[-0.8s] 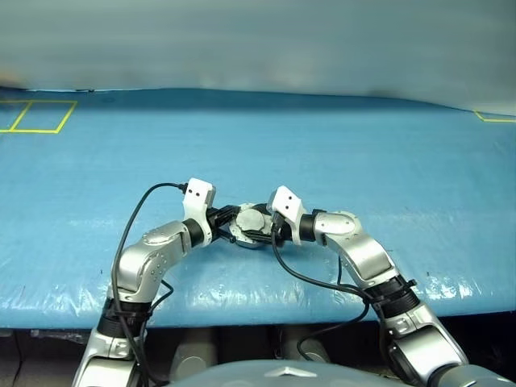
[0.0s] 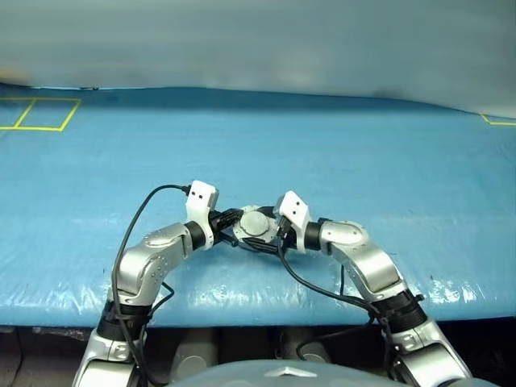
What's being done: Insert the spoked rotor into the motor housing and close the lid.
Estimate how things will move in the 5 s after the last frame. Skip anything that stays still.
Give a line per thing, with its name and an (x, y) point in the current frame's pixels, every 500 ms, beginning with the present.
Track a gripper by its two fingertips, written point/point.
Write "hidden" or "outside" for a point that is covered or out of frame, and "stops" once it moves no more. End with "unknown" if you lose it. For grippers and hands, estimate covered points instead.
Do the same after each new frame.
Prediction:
silver motor housing with lid: (255, 228) (256, 228) (256, 228) (253, 228) (249, 226) (243, 223) (234, 208) (226, 201) (227, 201) (208, 188) (188, 160)
left gripper: (244, 212)/(240, 227) (244, 213)/(240, 228) (244, 213)/(240, 228) (241, 212)/(238, 228) (238, 209)/(231, 220) (234, 197)/(216, 199) (224, 194)/(219, 207) (221, 193)/(223, 213) (220, 193)/(223, 213) (200, 178)/(204, 197) (181, 150)/(184, 166)
right gripper: (243, 240)/(257, 209) (270, 227)/(291, 218) (255, 230)/(258, 241) (261, 229)/(261, 242) (261, 228)/(260, 240) (255, 226)/(256, 238) (246, 211)/(248, 223) (240, 204)/(241, 216) (241, 206)/(242, 217) (235, 228)/(248, 225) (244, 236)/(270, 219)

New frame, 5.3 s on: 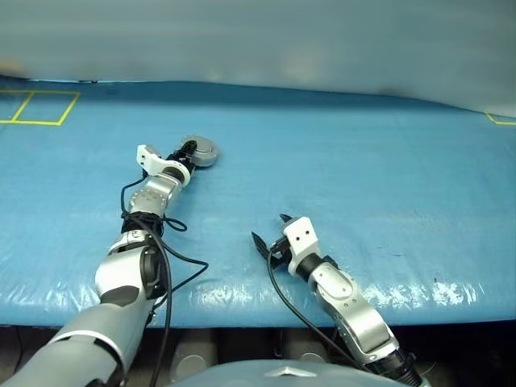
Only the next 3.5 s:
silver motor housing with lid: (199, 152) (191, 158) (190, 161) (195, 159) stops
left gripper: (194, 141)/(196, 158) (191, 153)/(186, 166) (191, 192)/(171, 198) (196, 211)/(165, 207) (204, 212)/(171, 203) (206, 216)/(174, 206) stops

